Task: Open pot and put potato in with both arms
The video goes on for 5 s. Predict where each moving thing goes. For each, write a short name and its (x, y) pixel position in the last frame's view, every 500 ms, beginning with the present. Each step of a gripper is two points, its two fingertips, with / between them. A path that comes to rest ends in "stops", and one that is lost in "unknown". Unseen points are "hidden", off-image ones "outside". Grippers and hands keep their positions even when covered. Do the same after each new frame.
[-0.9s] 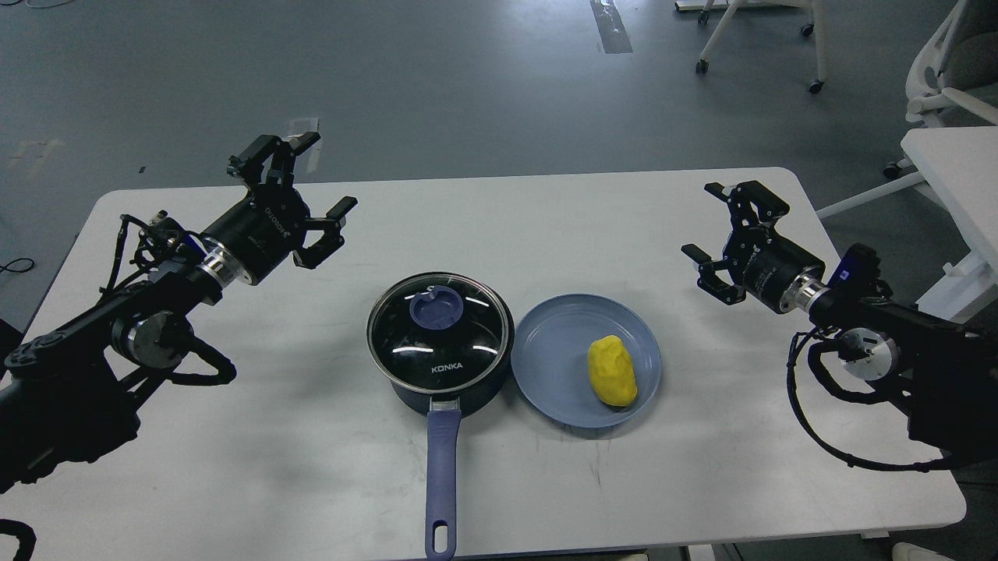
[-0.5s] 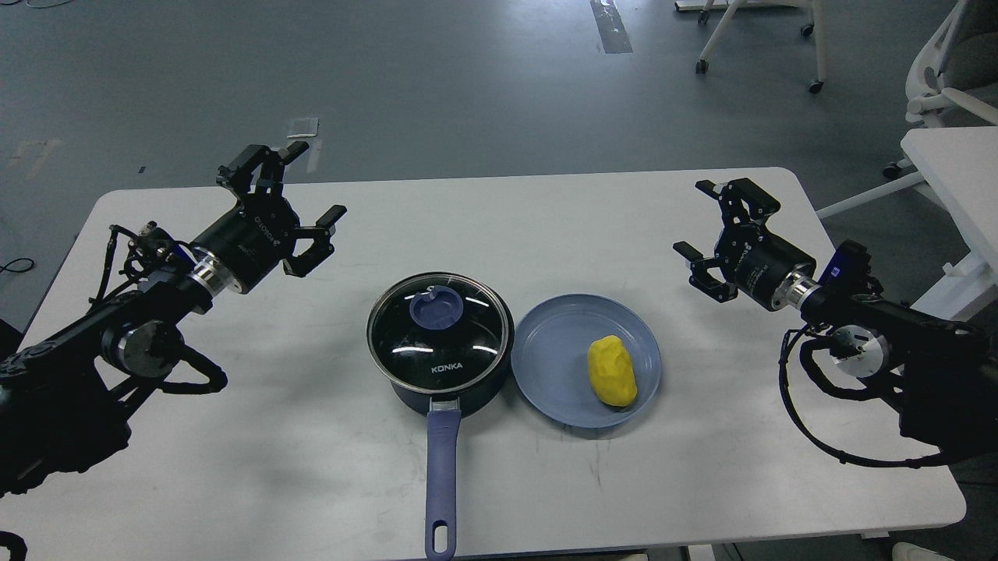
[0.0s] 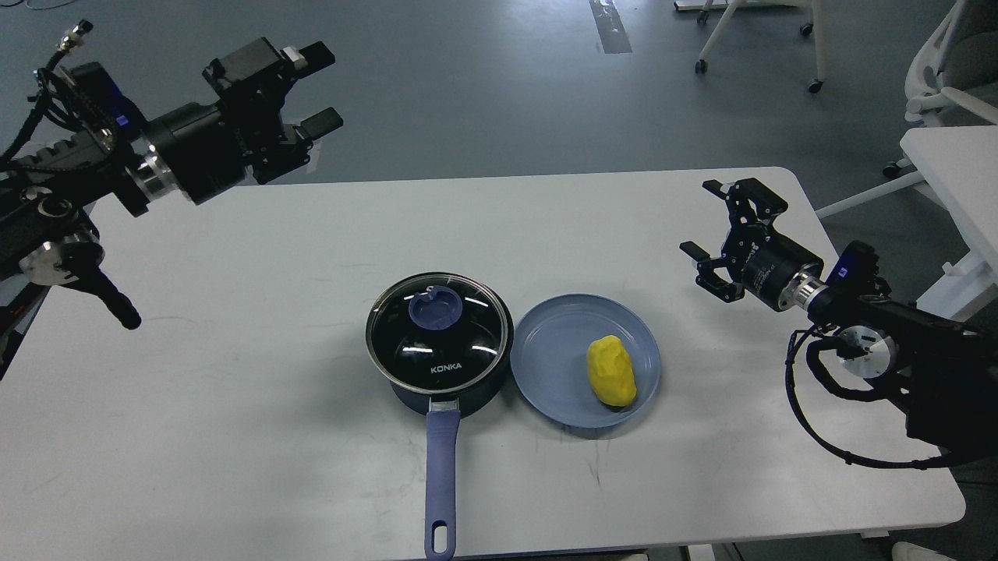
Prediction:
glass lid with blue knob: (440, 332) (440, 332) (440, 332) (440, 332) (437, 321) (298, 280) (215, 329) (201, 361) stops
left gripper: (329, 53)/(338, 118) (412, 238)/(427, 294) (418, 266)/(428, 322) (420, 284)/(431, 338) (424, 277)/(426, 323) (281, 241)/(298, 280) (202, 293)/(219, 323) (183, 328)/(208, 353) (205, 252)/(195, 277) (211, 135)/(201, 187) (213, 122)/(210, 179)
right gripper: (705, 184)/(681, 245) (708, 182)/(685, 243) (711, 181)/(687, 243) (713, 182)/(689, 243) (711, 182)/(688, 243) (711, 182)/(688, 243) (712, 182)/(688, 243) (713, 181)/(688, 243) (717, 159)/(696, 222) (675, 166)/(674, 216) (633, 256)/(639, 277)

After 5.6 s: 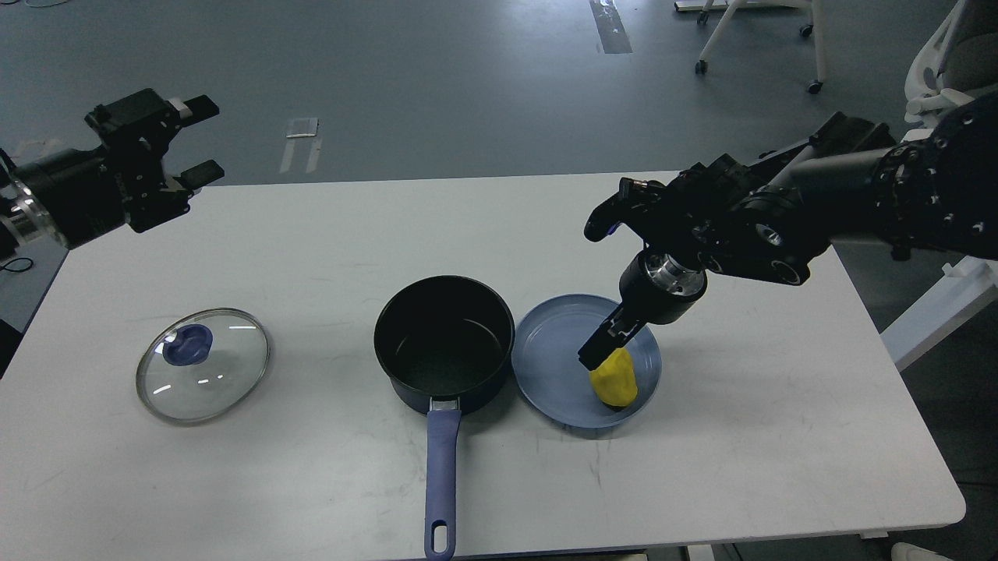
yellow potato: (611, 371) (611, 371) (611, 371) (611, 371) (607, 358) (564, 315) (472, 282) (469, 298) (440, 331) (429, 348) (423, 362)
left gripper: (215, 106)/(220, 170) (218, 106)/(224, 170) (220, 105)/(226, 169) (220, 104)/(227, 168) (222, 102)/(230, 166) (224, 98)/(232, 162) (227, 97)/(234, 161) (231, 97)/(238, 161) (228, 97)/(236, 161) (246, 99)/(261, 166) (268, 102)/(291, 172)
right gripper: (585, 362)/(597, 347) (600, 380)/(614, 359) (597, 387)/(615, 363) (584, 382)/(610, 359) (581, 367)/(605, 345) (543, 316)/(560, 298) (452, 274)/(466, 256) (451, 288)/(464, 267) (444, 284)/(456, 263) (530, 202)/(529, 216) (634, 105)/(616, 162)

